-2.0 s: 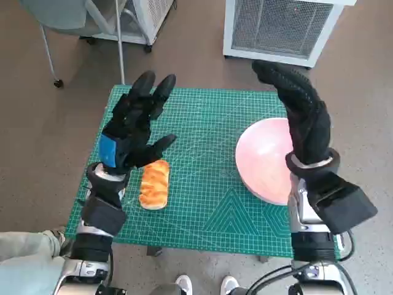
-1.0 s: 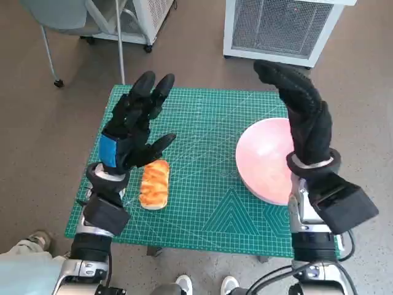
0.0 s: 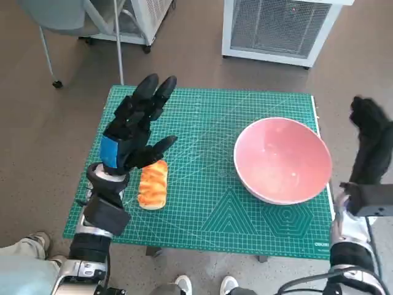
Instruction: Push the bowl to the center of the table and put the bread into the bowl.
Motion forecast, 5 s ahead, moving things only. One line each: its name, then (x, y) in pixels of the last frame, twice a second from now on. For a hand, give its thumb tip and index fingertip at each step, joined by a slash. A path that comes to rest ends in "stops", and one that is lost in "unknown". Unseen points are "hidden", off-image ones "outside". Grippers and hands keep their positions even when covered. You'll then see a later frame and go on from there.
pink bowl: (283, 161) (283, 161) (265, 155) (247, 149) (227, 145) (216, 144) stops
hand on the left: (176, 138)/(175, 77) (176, 137)/(175, 77) (174, 136)/(173, 77) (172, 136)/(171, 77) (168, 135)/(166, 76) (167, 139)/(165, 80) (167, 140)/(166, 81) (149, 142)/(150, 83) (125, 144)/(131, 85) (101, 146)/(112, 87) (98, 168)/(120, 117)
hand on the right: (392, 123)/(358, 98) (370, 136)/(340, 121) (349, 124)/(321, 112) (329, 112)/(303, 102) (307, 99)/(280, 92) (293, 94)/(267, 89) (310, 80)/(278, 68) (316, 91)/(272, 69) (318, 109)/(261, 75) (319, 127)/(249, 82) (315, 123)/(248, 82)

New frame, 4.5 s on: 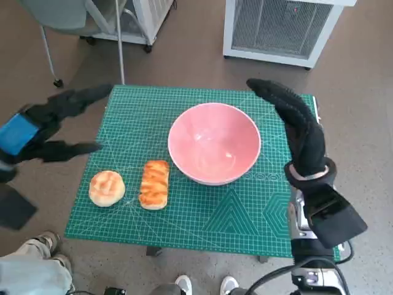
pink bowl: (214, 144) (214, 144) (214, 144) (214, 144) (214, 144) (214, 144) (208, 147) (206, 148) stops
hand on the left: (101, 146)/(112, 87) (98, 168)/(120, 117) (95, 189)/(128, 148) (113, 193)/(151, 164) (132, 191)/(173, 174) (147, 191)/(189, 183) (136, 190)/(178, 182) (129, 188)/(173, 179) (131, 192)/(175, 182) (131, 196)/(174, 186) (124, 201)/(164, 196)
hand on the right: (319, 127)/(249, 82) (315, 123)/(248, 82) (311, 120)/(247, 82) (315, 120)/(251, 82) (322, 120)/(256, 82) (329, 120)/(261, 81) (329, 121)/(262, 84) (327, 120)/(260, 84) stops

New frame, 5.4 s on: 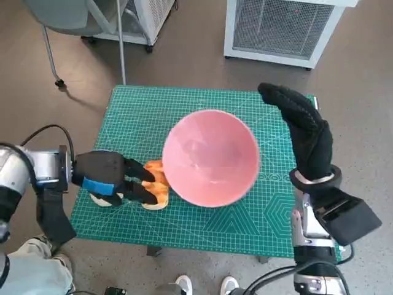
pink bowl: (211, 158) (232, 148) (227, 131) (207, 130) (206, 133) (215, 140) (217, 143) stops
oblong ridged bread: (156, 184) (160, 182) (163, 181) (166, 180) (163, 182) (161, 183) (161, 183) (161, 183) (160, 183) (154, 183) (141, 182)
hand on the left: (120, 204)/(157, 202) (125, 197)/(160, 199) (130, 195)/(165, 198) (135, 193)/(170, 197) (138, 191)/(173, 196) (139, 191)/(174, 196) (141, 192)/(177, 198) (147, 195)/(181, 199) (150, 198)/(181, 199) (144, 199)/(171, 198) (131, 199)/(158, 196)

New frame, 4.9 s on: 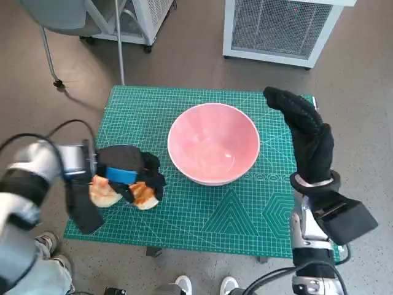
oblong ridged bread: (141, 183) (138, 176) (152, 155) (196, 133) (225, 130) (222, 138) (223, 147) stops
hand on the left: (132, 200)/(160, 197) (125, 193)/(153, 190) (136, 173)/(164, 167) (183, 152)/(213, 144) (216, 147)/(247, 138) (212, 152)/(247, 134) (205, 155)/(253, 109) (154, 165)/(195, 105) (92, 178)/(121, 108) (89, 187)/(116, 120) (98, 190)/(120, 128)
hand on the right: (327, 125)/(266, 90) (325, 125)/(264, 91) (325, 125)/(264, 92) (329, 123)/(267, 90) (334, 122)/(269, 88) (336, 125)/(271, 89) (336, 125)/(271, 90) (334, 124)/(270, 90) (333, 124)/(268, 91) (333, 123)/(266, 92) (338, 120)/(268, 90)

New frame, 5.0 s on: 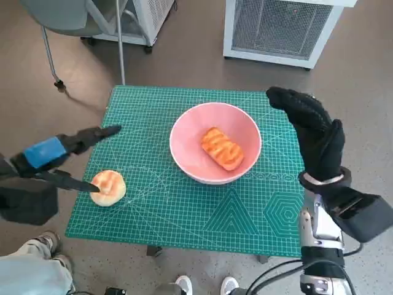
round bread bun: (107, 188) (107, 188) (108, 188) (110, 186) (122, 171) (149, 143) (177, 114) (206, 121) (203, 149) (203, 156) (206, 158)
hand on the left: (98, 190)/(120, 128) (104, 197)/(123, 142) (108, 203)/(126, 156) (110, 202)/(127, 164) (121, 186)/(139, 157) (144, 160)/(167, 134) (168, 134)/(195, 111) (197, 136)/(225, 121) (194, 162)/(226, 146) (198, 166)/(233, 133) (180, 154)/(210, 98)
hand on the right: (338, 120)/(268, 90) (340, 121)/(270, 91) (342, 122)/(272, 90) (342, 122)/(273, 90) (339, 122)/(271, 91) (338, 121)/(271, 91) (337, 121)/(270, 90) (338, 120)/(270, 89) (341, 121)/(273, 88) (345, 122)/(277, 88) (343, 111)/(272, 72)

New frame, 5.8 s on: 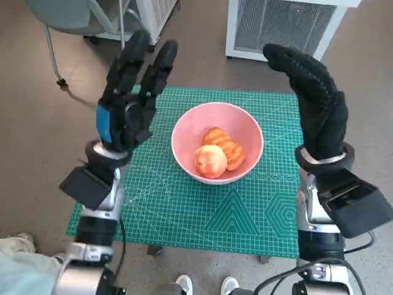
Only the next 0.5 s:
hand on the right: (341, 93)/(265, 47) (333, 97)/(263, 53)

